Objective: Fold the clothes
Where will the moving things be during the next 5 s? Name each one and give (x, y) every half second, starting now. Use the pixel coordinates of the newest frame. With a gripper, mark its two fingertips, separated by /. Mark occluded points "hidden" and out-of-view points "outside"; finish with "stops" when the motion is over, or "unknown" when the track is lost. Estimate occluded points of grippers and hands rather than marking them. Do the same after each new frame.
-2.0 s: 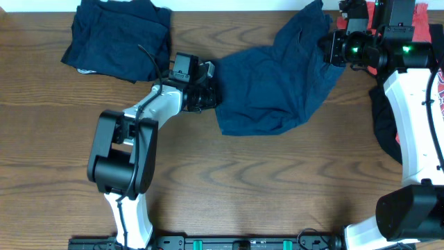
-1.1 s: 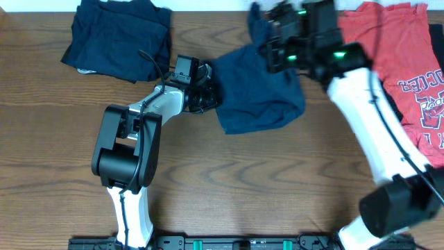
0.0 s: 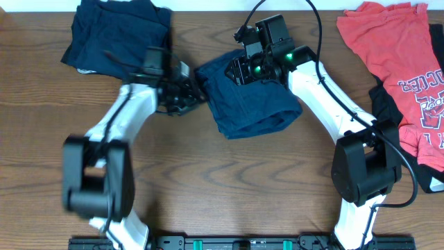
navy blue shorts: (250, 93) (250, 93) (250, 93) (252, 93) (259, 92) (261, 90) (242, 86) (220, 84) (221, 87) stops
robot's left gripper: (200, 105)/(209, 100) (181, 98)/(199, 90) (199, 106)/(224, 100) (205, 108)/(231, 103) (220, 102)/(242, 100) (233, 102)/(234, 102) (217, 62)/(218, 62) (209, 64)/(210, 64) (191, 94)/(204, 88) (189, 113)/(207, 106) (189, 111)/(208, 102)
robot's right gripper: (226, 73)/(239, 69) (226, 65)/(251, 59) (307, 19)/(336, 24) (308, 23)/(337, 28) (309, 25)/(338, 30) (309, 27)/(339, 32) (313, 27)/(343, 33) (313, 28)/(343, 35) stops

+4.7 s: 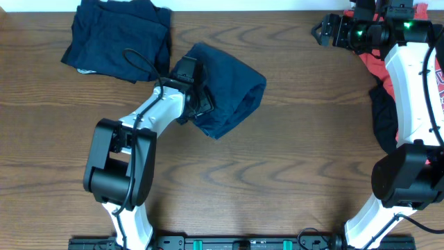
navy blue shorts: (222, 90) (223, 84) (222, 79) (219, 76) (216, 73) (202, 48) (173, 24) (149, 23) (137, 33) (129, 41) (128, 45)
robot's left gripper: (189, 115)/(207, 107) (190, 104)/(208, 95) (199, 97)/(200, 97) (198, 98)/(198, 98) (197, 77)/(197, 77) (197, 34)/(198, 34) (168, 5)/(169, 5) outside (112, 3)/(112, 3) (109, 24)/(110, 23) (97, 55)/(121, 34)
robot's right gripper: (313, 31)/(343, 37) (313, 31)/(343, 37) (313, 33)/(343, 39) (313, 34)/(343, 40) (313, 34)/(343, 40) (313, 34)/(343, 40) (313, 34)/(343, 40) (313, 35)/(343, 41) (306, 33)/(337, 38) (300, 29)/(332, 32) (295, 30)/(327, 32)

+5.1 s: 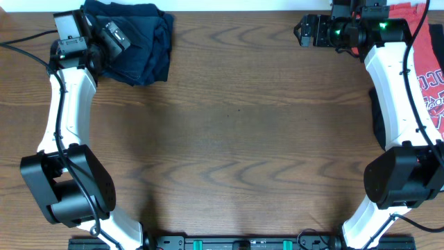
navy blue shorts: (128, 45) (121, 56) (127, 58) (125, 58) (124, 58) (123, 59) stops
robot's left gripper: (96, 56)/(121, 35) (88, 68)/(123, 54) (112, 48)/(128, 45) (121, 39)/(136, 39) (111, 36)/(139, 35) (82, 29)/(115, 27) (84, 49)/(114, 44) (78, 51)/(109, 43) (88, 35)/(122, 26) (102, 40)/(136, 33) (102, 40)/(136, 33)
robot's right gripper: (295, 30)/(327, 32) (295, 30)/(327, 32) (295, 30)/(327, 32) (296, 29)/(328, 31) (297, 29)/(329, 31) (297, 30)/(329, 31) (297, 32)/(329, 33) (296, 28)/(328, 29) (305, 24)/(341, 20) (304, 40)/(339, 38) (304, 42)/(339, 40)

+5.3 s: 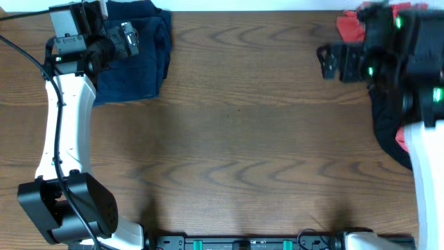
robot's left gripper: (102, 40)/(136, 33) (103, 40)/(136, 33) (103, 40)/(136, 33) (103, 40)/(136, 33) (103, 40)/(136, 33) (103, 40)/(136, 33) (105, 48)/(138, 41) (107, 77)/(145, 77) (117, 127)/(155, 129) (121, 139)/(157, 140) (117, 140)/(155, 140)
robot's right gripper: (317, 49)/(357, 46) (323, 110)/(362, 104) (315, 141)/(351, 134) stops

